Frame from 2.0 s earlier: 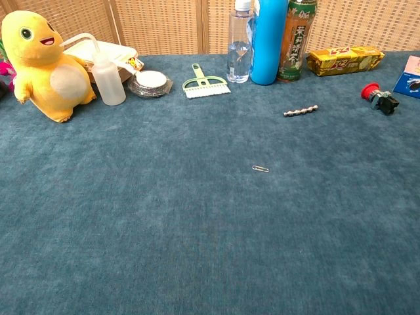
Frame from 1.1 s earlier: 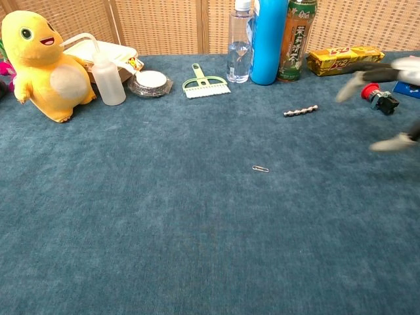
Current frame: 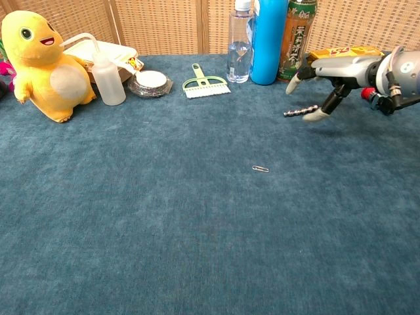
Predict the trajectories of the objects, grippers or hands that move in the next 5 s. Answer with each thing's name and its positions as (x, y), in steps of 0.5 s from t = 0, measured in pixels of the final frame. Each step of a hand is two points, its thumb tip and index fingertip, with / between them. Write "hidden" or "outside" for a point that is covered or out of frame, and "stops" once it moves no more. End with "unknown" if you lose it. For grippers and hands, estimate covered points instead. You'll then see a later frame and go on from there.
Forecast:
silver beaded metal rod: (301, 111) (301, 111) (301, 111) (304, 115) (312, 124) (312, 124) (312, 124) (317, 130) (320, 134) stops
robot hand: (304, 118)/(288, 92) (302, 121)/(295, 104) (303, 122)/(296, 106) (302, 123)/(301, 109) (302, 121)/(308, 113) (318, 119)/(307, 102) (318, 127)/(309, 114) (322, 136)/(324, 127) (318, 127)/(323, 115) (319, 129)/(296, 108) (314, 135)/(293, 123)

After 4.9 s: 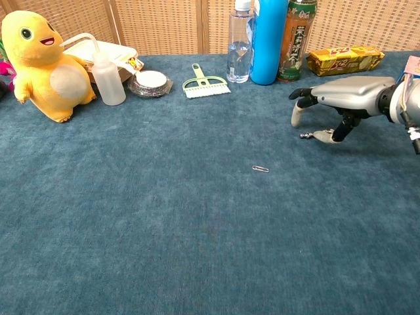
robot hand: (315, 135)/(295, 125) (313, 136)/(287, 115) (318, 144)/(283, 102) (318, 145)/(292, 116) (310, 139)/(293, 122) (306, 136)/(296, 126) (306, 136)/(299, 129) (305, 136)/(300, 129) (304, 137)/(299, 129) (305, 138)/(299, 130) (308, 138)/(302, 130)

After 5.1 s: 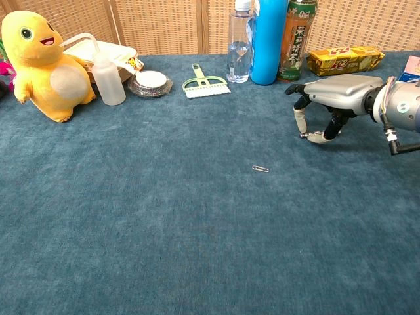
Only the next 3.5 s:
silver beaded metal rod: (320, 134) (320, 134) (320, 134) (321, 133) (321, 134) (319, 133) (307, 126) (274, 122)
robot hand: (309, 138)/(303, 131) (312, 138)/(306, 131) (316, 138)/(309, 131) (318, 138)/(312, 131) (318, 139)/(314, 132) (316, 138)/(312, 131) (304, 129)/(300, 121) (273, 125)/(267, 116)

